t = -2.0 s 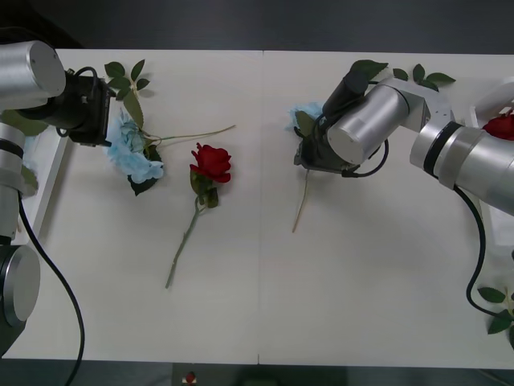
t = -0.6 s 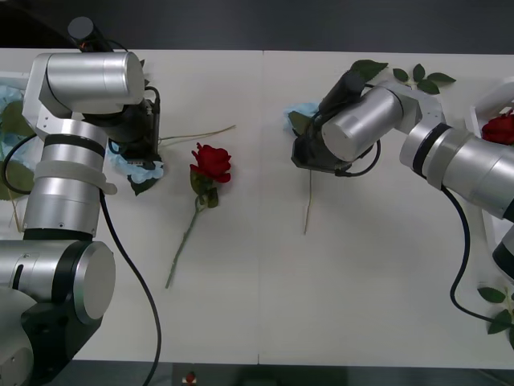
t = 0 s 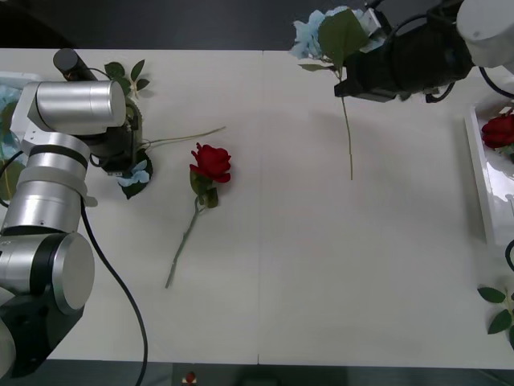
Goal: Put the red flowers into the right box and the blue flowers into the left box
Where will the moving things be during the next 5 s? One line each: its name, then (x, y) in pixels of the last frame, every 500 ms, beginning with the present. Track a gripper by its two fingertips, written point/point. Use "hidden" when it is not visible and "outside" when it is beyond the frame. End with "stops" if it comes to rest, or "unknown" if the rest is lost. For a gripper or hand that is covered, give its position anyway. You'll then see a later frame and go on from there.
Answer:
blue flower with stem: (334, 59) (312, 46) (280, 41) (248, 35) (247, 34) (247, 33) (247, 30) (245, 24) (243, 18) hidden hidden
blue flower with stem: (137, 147) (131, 145) (128, 144) stops
robot's left gripper: (130, 134)/(130, 172) (120, 127)/(120, 166) (137, 111)/(118, 153) (176, 148)/(142, 154) (226, 153)/(197, 134) (261, 140)/(227, 124) (272, 138)/(255, 131) (264, 134)/(264, 134) (264, 128)/(263, 128) (120, 123)/(119, 123) outside
robot's right gripper: (337, 91)/(337, 91) (319, 79)/(319, 79) (273, 83)/(273, 83) (241, 75)/(241, 75) (239, 74)/(239, 74) (238, 73)/(238, 72) (238, 72)/(238, 72) (238, 72)/(239, 71) (230, 72)/(246, 66) (269, 86)/(282, 71) (348, 137)/(350, 107)

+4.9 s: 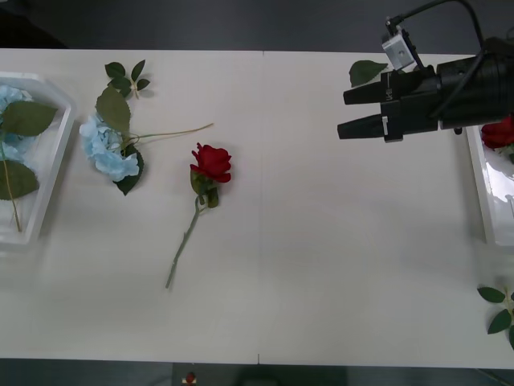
blue flower with stem: (125, 142) (125, 142) (125, 142) (125, 142) (125, 142) (125, 142) (125, 142) (125, 142) (123, 141) (115, 144) (117, 142)
robot's left gripper: outside outside outside outside outside (43, 162)/(10, 187) (115, 139)/(100, 171) (116, 120)/(114, 153) (120, 130)/(118, 161) (114, 143)/(113, 155) (120, 152)/(120, 153)
robot's right gripper: (338, 129)/(343, 100) (360, 136)/(358, 103) (356, 158)/(353, 125) (352, 153)/(351, 119) (350, 152)/(349, 118) (349, 148)/(349, 115) (344, 154)/(346, 120) (344, 154)/(345, 120) (343, 150)/(346, 117) (343, 148)/(345, 115) (348, 134)/(353, 106)

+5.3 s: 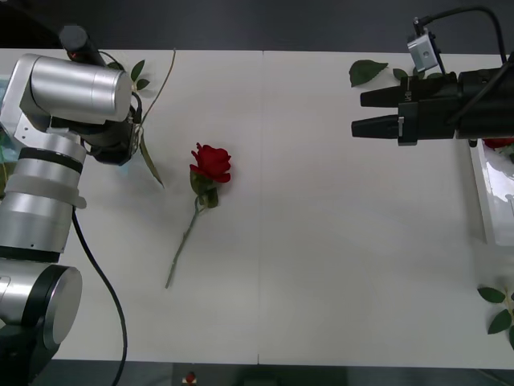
blue flower with stem: (127, 135) (136, 159) (135, 163) (136, 166) (137, 166) (138, 167) (138, 167) (139, 168) (130, 168) (127, 167) (119, 178)
red rose with stem: (202, 198) (202, 198) (202, 198) (202, 198) (202, 198) (202, 198) (202, 198) (202, 198) (202, 198) (202, 198) (204, 211)
robot's left gripper: (126, 142)/(126, 143) (123, 146)/(118, 160) (130, 127)/(118, 171) (122, 95)/(125, 140) (135, 120)/(134, 160) (137, 98)/(138, 142) (159, 115)/(160, 156) (153, 144)/(153, 182) (143, 147)/(143, 185) (140, 159)/(140, 179) (140, 173)/(140, 173)
robot's right gripper: (352, 126)/(359, 101) (352, 128)/(358, 102) (353, 132)/(356, 106) (353, 131)/(356, 106) (358, 132)/(362, 106) (361, 131)/(365, 105) stops

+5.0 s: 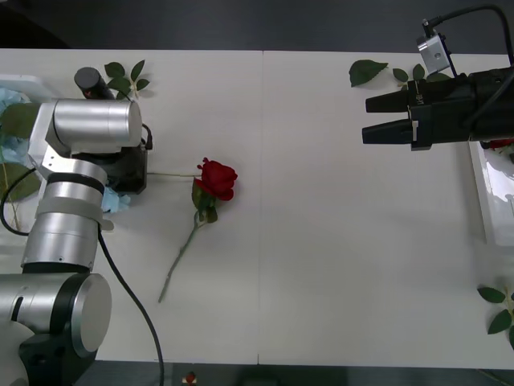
blue flower with stem: (119, 178) (64, 149) (67, 67) (75, 58) (35, 67) hidden hidden hidden hidden hidden hidden
red rose with stem: (204, 211) (212, 220) stops
robot's left gripper: (140, 173)/(140, 173) (89, 140)/(89, 141) (77, 74)/(77, 74) (79, 65)/(79, 65) (16, 97)/(15, 97) outside outside outside outside outside (104, 146)/(62, 153)
robot's right gripper: (362, 132)/(365, 107) (361, 130)/(365, 105) (361, 130)/(365, 104) (362, 132)/(364, 107) (362, 132)/(365, 106) (363, 131)/(365, 106) (365, 137)/(364, 112) (363, 155)/(360, 128) (365, 161)/(360, 134) (366, 166)/(361, 138) (367, 169)/(360, 140)

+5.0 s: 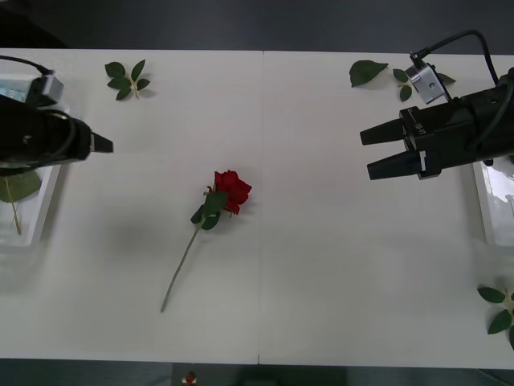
red rose with stem: (212, 220) (212, 220) (212, 220) (212, 220) (208, 218) (200, 215) (204, 162) (208, 109) (212, 56) (261, 77) (275, 80)
robot's left gripper: (104, 146)/(62, 153) (198, 194)/(159, 182) (217, 216)/(180, 190) (205, 226)/(172, 200) (203, 221)/(177, 201) (196, 211)/(195, 211) (186, 159)/(185, 158) (148, 54)/(148, 54) (216, 54)/(215, 54) (273, 85)/(272, 85) (283, 86)/(283, 86)
robot's right gripper: (367, 169)/(360, 140) (375, 170)/(367, 141) (375, 170)/(367, 141) (376, 171)/(367, 142) (375, 176)/(366, 146) (376, 177)/(366, 148) (378, 180)/(366, 151) (387, 239)/(373, 218) (332, 219)/(326, 196) (298, 187)/(303, 164) (271, 183)/(284, 159)

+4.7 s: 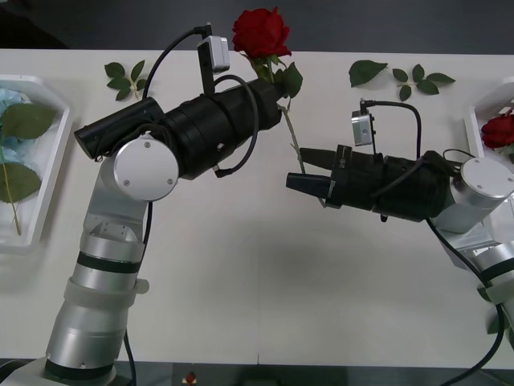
red rose with stem: (275, 80) (275, 80) (271, 78) (284, 79) (349, 86) (464, 72) hidden hidden hidden hidden hidden
robot's left gripper: (281, 86)/(280, 86) (283, 86)/(283, 86) (282, 84)/(282, 84) (279, 84)/(256, 96) (193, 169)/(171, 166) (144, 104)/(124, 99) (167, 122)/(146, 110) (175, 133)/(154, 121) stops
robot's right gripper: (286, 177)/(296, 154) (266, 172)/(275, 156) (266, 156)/(267, 156) (267, 156)/(267, 156) (378, 153)/(378, 153) outside outside outside outside (465, 167)/(475, 132) (402, 161)/(399, 117)

